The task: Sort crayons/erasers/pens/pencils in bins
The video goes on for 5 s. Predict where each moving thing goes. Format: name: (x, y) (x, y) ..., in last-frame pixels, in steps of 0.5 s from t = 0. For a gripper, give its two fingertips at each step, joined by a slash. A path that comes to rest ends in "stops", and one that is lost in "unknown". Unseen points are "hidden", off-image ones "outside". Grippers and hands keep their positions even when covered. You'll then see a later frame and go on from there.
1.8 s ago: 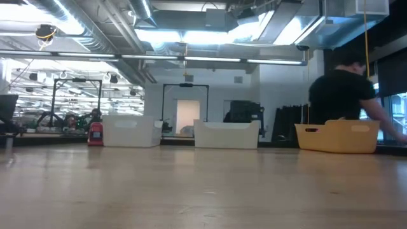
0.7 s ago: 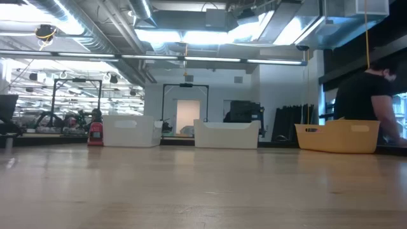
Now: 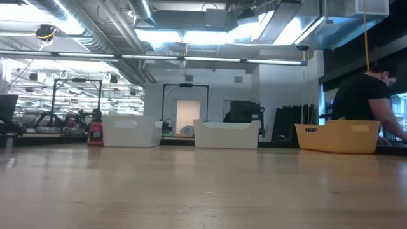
red crayon: hidden hidden hidden hidden hidden hidden hidden hidden (10, 115) (35, 74) (78, 36)
robot's left gripper: outside outside outside outside outside outside outside outside outside (18, 71)/(28, 70) (81, 27)/(86, 26)

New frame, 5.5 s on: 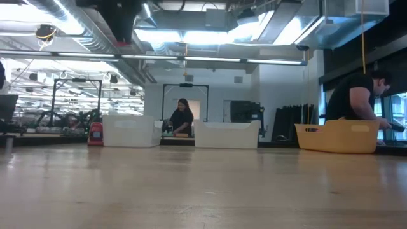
red crayon: (123, 45) (136, 71) (140, 88) hidden hidden hidden hidden hidden hidden hidden hidden
robot's left gripper: (122, 41)/(126, 41) (137, 66)/(140, 66) (141, 99)/(144, 100) (139, 121)/(141, 122) (137, 121)/(141, 122) (135, 120)/(141, 122) (131, 102)/(131, 102) (141, 33)/(141, 33) outside outside outside

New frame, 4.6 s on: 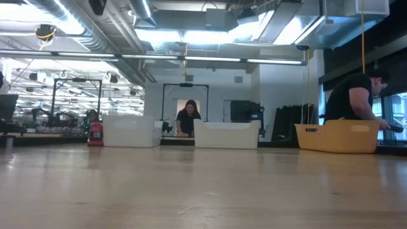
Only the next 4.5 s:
robot's left gripper: outside outside (106, 3)/(106, 3) (98, 6)/(98, 6) (100, 19)/(100, 19) (102, 32)/(102, 32) stops
robot's right gripper: outside outside outside outside (344, 25)/(344, 25) (336, 34)/(334, 36) stops

